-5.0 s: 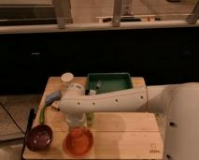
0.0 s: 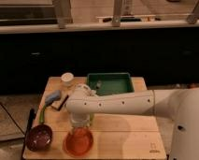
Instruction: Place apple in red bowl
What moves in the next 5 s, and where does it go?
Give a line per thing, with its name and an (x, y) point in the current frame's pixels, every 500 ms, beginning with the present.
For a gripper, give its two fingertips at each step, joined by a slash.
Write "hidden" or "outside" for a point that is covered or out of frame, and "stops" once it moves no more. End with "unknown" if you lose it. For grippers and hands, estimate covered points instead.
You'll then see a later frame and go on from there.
robot's right gripper: (83, 133)/(78, 134) (84, 133)/(77, 135) (84, 133)/(77, 135) (85, 133)/(76, 135) (85, 133)/(77, 135) (86, 133)/(76, 135) (86, 133)/(76, 135) (85, 132)/(76, 135) (86, 132)/(76, 134) (91, 131)/(72, 135) (93, 130)/(70, 136)

